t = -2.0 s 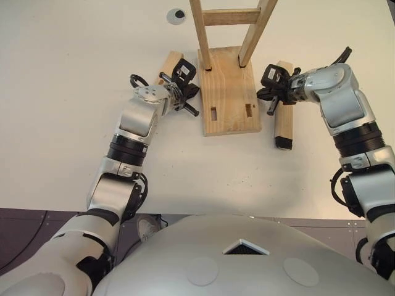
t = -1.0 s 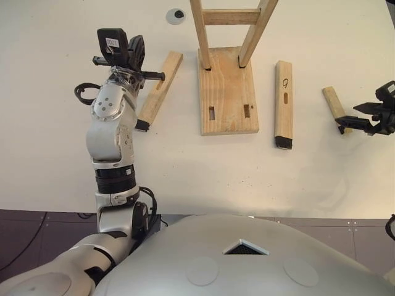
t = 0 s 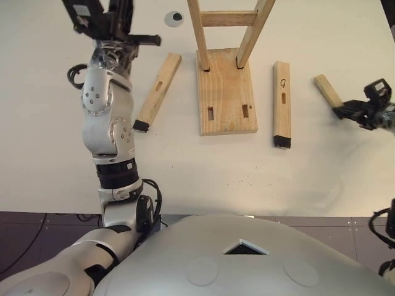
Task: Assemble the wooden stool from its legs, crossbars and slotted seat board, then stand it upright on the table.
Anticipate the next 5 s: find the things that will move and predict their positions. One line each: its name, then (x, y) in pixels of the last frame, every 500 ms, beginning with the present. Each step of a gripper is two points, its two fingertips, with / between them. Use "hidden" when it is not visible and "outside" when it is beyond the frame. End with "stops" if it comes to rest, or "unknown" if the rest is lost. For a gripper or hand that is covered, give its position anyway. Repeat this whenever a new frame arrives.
short wooden crossbar: (331, 96) hidden hidden hidden hidden (140, 52) (144, 56) (149, 61) (155, 67) stops
left gripper: (115, 0)/(128, 0) outside outside outside outside (123, 30)/(134, 31) (129, 35)/(139, 37) (138, 43)/(148, 45) (147, 51)/(157, 54) (143, 78)/(156, 87) (139, 104)/(156, 114)
right gripper: (332, 109)/(343, 103) outside (256, 0)/(268, 0) (242, 0)/(256, 0) outside outside outside outside (305, 0)/(321, 0) (302, 0)/(318, 0) (299, 0)/(315, 0)

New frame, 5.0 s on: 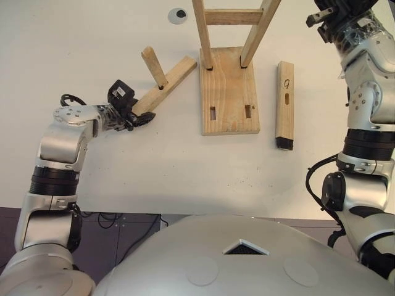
short wooden crossbar: (154, 68) hidden hidden hidden hidden hidden hidden (252, 5) (250, 43) (249, 55) (249, 56)
wooden leg with black tip: (161, 89) (136, 28) (172, 3) (229, 9) (254, 29) (264, 32) (275, 33) (285, 35) (293, 55) (296, 60) (296, 59)
left gripper: (139, 104)/(156, 114) (121, 41)/(142, 45) (172, 6)/(195, 7) (222, 6)/(247, 12) (231, 37)/(254, 51) (233, 47)/(252, 63) (208, 47)/(223, 60) (183, 47)/(194, 57) (181, 50)/(192, 60) (187, 55)/(197, 66) (188, 60)/(198, 72)
right gripper: (299, 0)/(315, 0) outside outside outside outside outside outside (321, 0)/(325, 0) (320, 5)/(321, 2) (311, 21)/(312, 9) (310, 23)/(310, 10)

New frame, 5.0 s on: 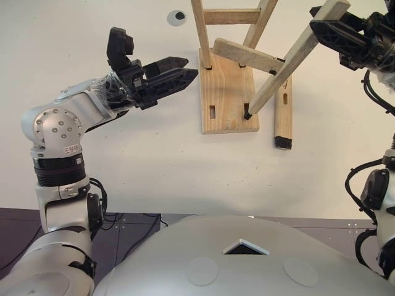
slotted wooden seat board: (229, 89) (230, 86) (233, 81) (233, 81) (233, 81) (233, 81) (234, 79) stops
short wooden crossbar: (249, 56) (251, 51) (261, 31) (265, 28) (259, 33) (248, 51) (245, 61) (245, 69) (245, 72) stops
wooden leg with black tip: (296, 59) (298, 51) (304, 42) (307, 40) (298, 47) (293, 46) (291, 51) (291, 58) (292, 62) stops
left gripper: (188, 60)/(198, 72) (188, 59)/(198, 70) (189, 57)/(200, 67) (191, 57)/(201, 67) (191, 55)/(201, 64) (195, 66)/(207, 75) (195, 70)/(208, 77) (193, 69)/(207, 75) (181, 64)/(196, 67) (167, 60)/(182, 60) (148, 61)/(164, 56)
right gripper: (310, 23)/(310, 10) (312, 18)/(313, 6) (327, 0)/(327, 0) (330, 0)/(331, 0) (320, 2)/(322, 0) (302, 23)/(302, 4) (298, 39)/(297, 18) (299, 54)/(296, 31) (296, 71)/(304, 50) (293, 90)/(311, 73) (290, 110)/(309, 99)

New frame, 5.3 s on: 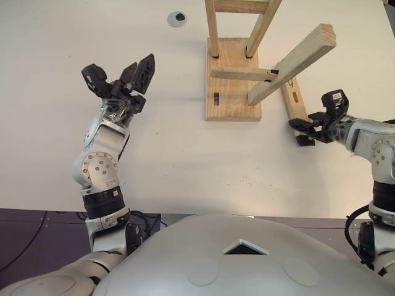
short wooden crossbar: (245, 73) (245, 73) (245, 73) (245, 73) (245, 73) (245, 73) (245, 73) (243, 76) (242, 77) (241, 79) (239, 81)
wooden leg with black tip: (293, 65) (293, 65) (293, 65) (293, 65) (293, 65) (293, 65) (293, 65) (291, 66) (291, 68) (289, 71) (287, 73)
wooden leg marked 9: (294, 104) hidden (289, 3) (280, 5) (267, 9) (162, 1) (170, 36) (176, 55) (173, 65) (176, 61) (180, 60)
left gripper: (136, 62)/(152, 54) outside outside outside outside outside (128, 0)/(142, 0) (162, 15)/(167, 26) (161, 40)/(166, 58) (171, 36)/(173, 58) (180, 37)/(181, 62)
right gripper: (289, 122)/(308, 115) outside (281, 0)/(288, 0) (271, 4)/(279, 0) (254, 10)/(265, 0) (294, 49)/(288, 9) (296, 56)/(294, 32) (291, 55)/(290, 32) (292, 59)/(291, 35) (289, 62)/(289, 39) (286, 64)/(286, 40)

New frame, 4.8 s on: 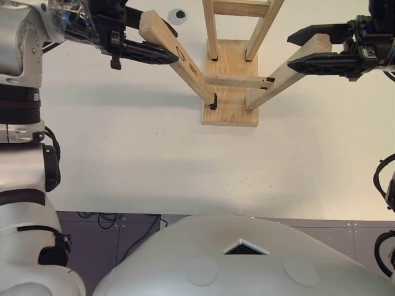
slotted wooden seat board: (231, 82) (230, 83) (230, 83) (230, 83) (231, 84) (233, 85) (234, 87) (233, 91) (225, 102) (222, 110) (222, 110)
short wooden crossbar: (239, 81) (238, 82) (238, 82) (238, 82) (238, 83) (239, 83) (239, 84) (234, 90) (205, 97) (195, 107) (195, 107)
wooden leg with black tip: (288, 72) (286, 74) (286, 74) (286, 74) (285, 76) (285, 79) (284, 81) (278, 91) (235, 110) (225, 125) (225, 125)
wooden leg marked 9: (178, 59) (182, 60) (183, 61) (186, 61) (190, 61) (193, 60) (197, 59) (193, 63) (170, 61) (161, 67) (161, 67)
left gripper: (177, 35)/(179, 59) (183, 39)/(184, 64) (184, 40)/(185, 65) (189, 42)/(189, 67) (185, 33)/(188, 53) (179, 21)/(185, 35) (174, 10)/(183, 16) (181, 44)/(188, 49) (167, 38)/(173, 41) (115, 78)/(122, 80) (172, 138)/(176, 142)
right gripper: (288, 64)/(287, 40) (285, 65)/(285, 41) (284, 65)/(285, 41) (284, 65)/(285, 41) outside outside outside (256, 74)/(259, 69) (219, 78)/(223, 73) (233, 91)/(236, 80) outside

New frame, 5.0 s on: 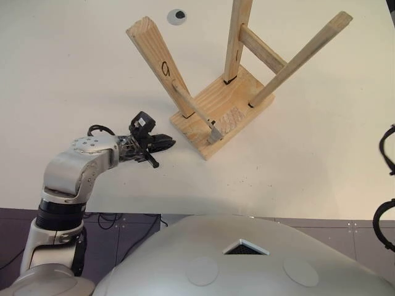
slotted wooden seat board: (222, 110) (233, 109) (225, 114) (213, 113) (208, 112) (206, 112) (205, 111) (204, 111) (204, 110) (206, 115) (206, 111)
short wooden crossbar: (195, 107) (197, 87) (186, 90) (172, 85) (164, 82) (162, 81) (160, 80) (157, 78) (154, 74) (163, 68) (165, 49)
wooden leg with black tip: (225, 125) (211, 117) (188, 121) (166, 113) (156, 108) (152, 107) (148, 106) (146, 100) (143, 92) (149, 67) (157, 40)
wooden leg marked 9: (161, 67) (181, 46) (173, 47) (160, 42) (154, 39) (152, 37) (151, 36) (148, 36) (144, 36) (156, 39) (170, 54)
left gripper: (172, 138)/(176, 142) (178, 108)/(181, 112) (165, 70)/(169, 74) (157, 89)/(161, 96) (157, 104)/(162, 114) (162, 108)/(170, 120) (166, 112)/(177, 126) (168, 113)/(179, 127) (168, 111)/(178, 124) (165, 98)/(174, 107) (163, 73)/(170, 76)
right gripper: outside (268, 85)/(272, 81) (256, 105)/(258, 101) (243, 109)/(245, 104) (239, 111)/(242, 104) (241, 116)/(244, 107) (243, 120)/(247, 109) (243, 119)/(247, 106) (241, 113)/(246, 100) (238, 107)/(243, 98) (233, 84)/(239, 80)

